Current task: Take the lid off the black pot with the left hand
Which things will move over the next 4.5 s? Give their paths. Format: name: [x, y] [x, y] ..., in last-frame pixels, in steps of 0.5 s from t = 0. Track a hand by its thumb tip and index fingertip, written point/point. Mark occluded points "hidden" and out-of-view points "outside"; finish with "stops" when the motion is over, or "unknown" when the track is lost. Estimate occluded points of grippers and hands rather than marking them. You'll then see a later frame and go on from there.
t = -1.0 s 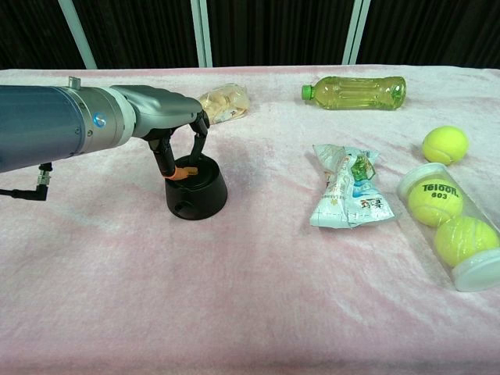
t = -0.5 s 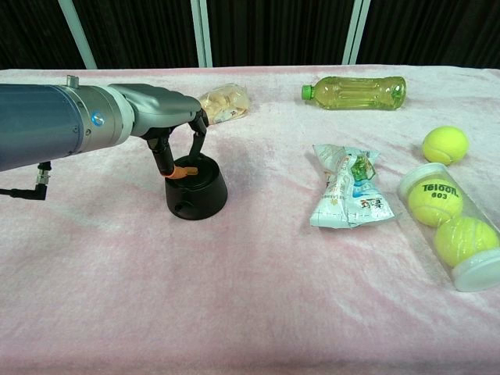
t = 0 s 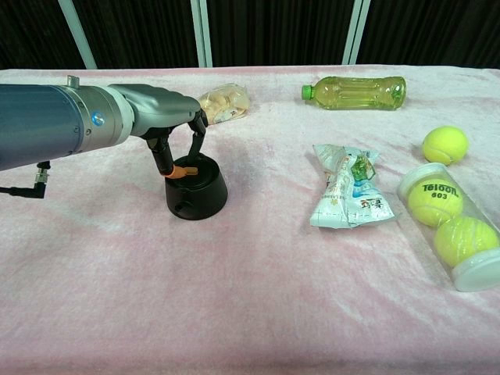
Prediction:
round black lid with wooden knob: [193, 173] [193, 173] [194, 173] [198, 162] [167, 134] [122, 160] [133, 185] [137, 189] stops
robot hand: [185, 173]/[191, 162] [185, 175]/[192, 164] [187, 174]/[195, 165] [192, 161]/[199, 153] [159, 132]/[166, 124] [113, 159]/[120, 151] [123, 186]/[130, 176] [117, 176]/[137, 141] [105, 150]/[145, 83] outside

